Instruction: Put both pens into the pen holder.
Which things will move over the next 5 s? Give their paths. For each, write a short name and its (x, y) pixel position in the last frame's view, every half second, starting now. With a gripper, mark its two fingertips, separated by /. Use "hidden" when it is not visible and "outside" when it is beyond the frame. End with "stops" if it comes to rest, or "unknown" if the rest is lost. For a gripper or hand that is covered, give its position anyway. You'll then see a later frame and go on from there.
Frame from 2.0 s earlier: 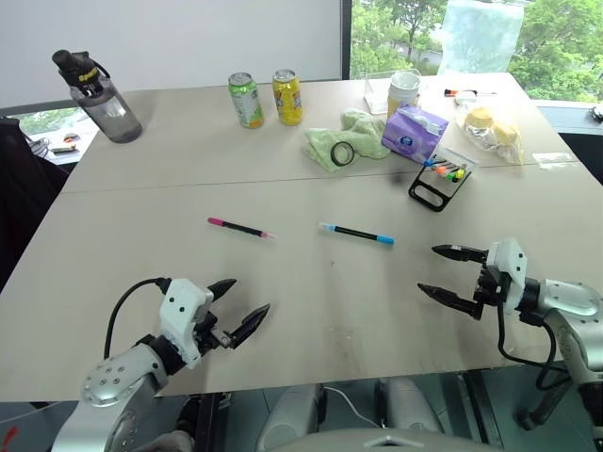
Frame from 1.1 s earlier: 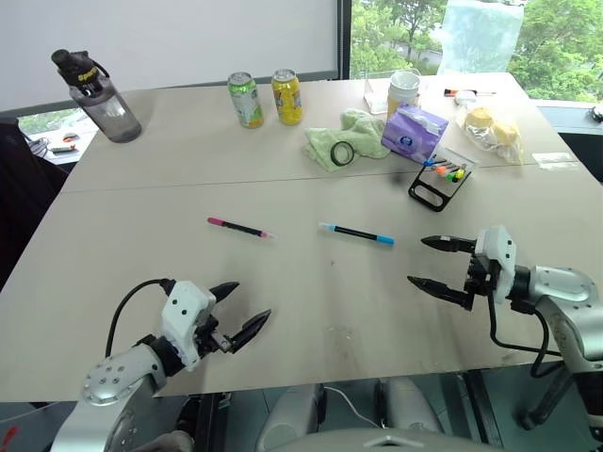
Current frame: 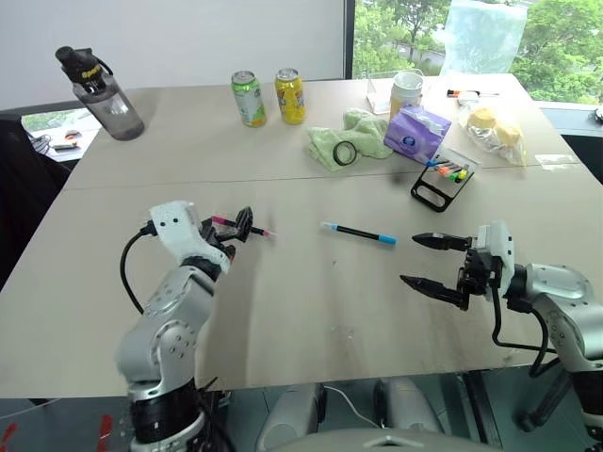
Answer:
black pen with pink cap: (244, 227) (251, 225) (251, 225) hidden hidden (299, 184) (371, 223) (377, 229) (420, 180) (433, 171) (436, 172)
black pen with blue cap: (357, 234) (362, 232) (362, 232) (350, 233) (345, 232) (355, 231) stops
left gripper: (211, 219)/(250, 207) (224, 232)/(264, 220) (232, 233)/(267, 220) (241, 233)/(251, 229) (226, 237)/(233, 234) (296, 196)/(301, 199) (361, 234)/(364, 240) (366, 238)/(368, 250) (334, 207)/(351, 226) (323, 189)/(345, 211) (329, 192)/(351, 215)
right gripper: (412, 237)/(399, 276) (409, 236)/(397, 276) (412, 225)/(396, 262) (415, 226)/(396, 263) (414, 223)/(396, 260) (409, 216)/(389, 250) (381, 209)/(359, 230) (363, 211)/(358, 217) (406, 158)/(398, 167) (421, 147)/(415, 157) (426, 148)/(419, 159)

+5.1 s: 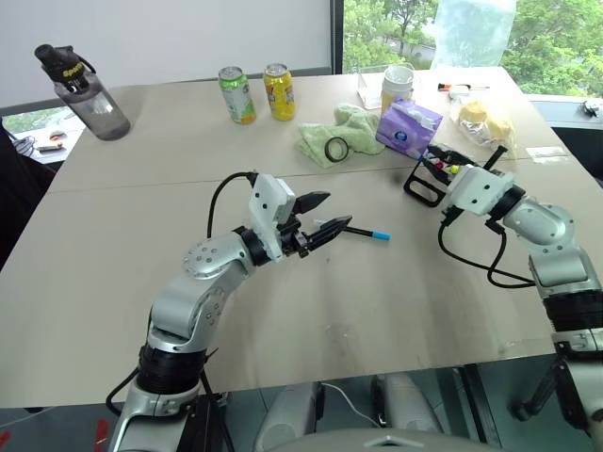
black pen with blue cap: (352, 230) (352, 230) (352, 230) (350, 227) (337, 212) (324, 198) (316, 190) (315, 203) (326, 243) (330, 235) (350, 209)
left gripper: (331, 193)/(352, 217) (325, 199)/(347, 222) (293, 223)/(315, 241) (281, 228)/(302, 241) (286, 206)/(302, 214) (292, 184)/(301, 186) (299, 171)/(305, 171) (306, 179)/(311, 181) (328, 217)/(333, 226) (328, 204)/(340, 220) (324, 194)/(342, 215)
right gripper: (428, 147)/(420, 158) (435, 131)/(405, 173) (394, 176)/(370, 211) (383, 212)/(365, 240) (365, 208)/(354, 227) (346, 204)/(342, 213) (337, 204)/(334, 211) (339, 218)/(333, 233) (328, 227)/(325, 250) (324, 228)/(322, 242) (341, 205)/(338, 212)

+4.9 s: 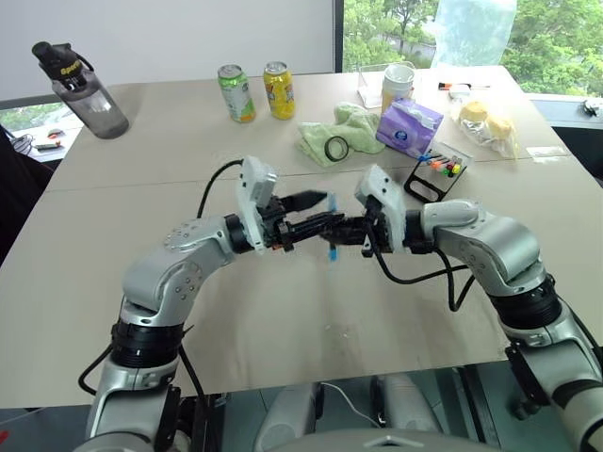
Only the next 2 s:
black pen with blue cap: (333, 228) (406, 152) (417, 159) (419, 162) (420, 165)
left gripper: (328, 194)/(345, 216) (316, 191)/(334, 212) (325, 186)/(344, 208) (322, 189)/(341, 212) (321, 190)/(340, 215)
right gripper: (321, 229)/(319, 235) (404, 135)/(399, 144) (419, 140)/(414, 151) (425, 140)/(415, 156) (440, 118)/(410, 162)

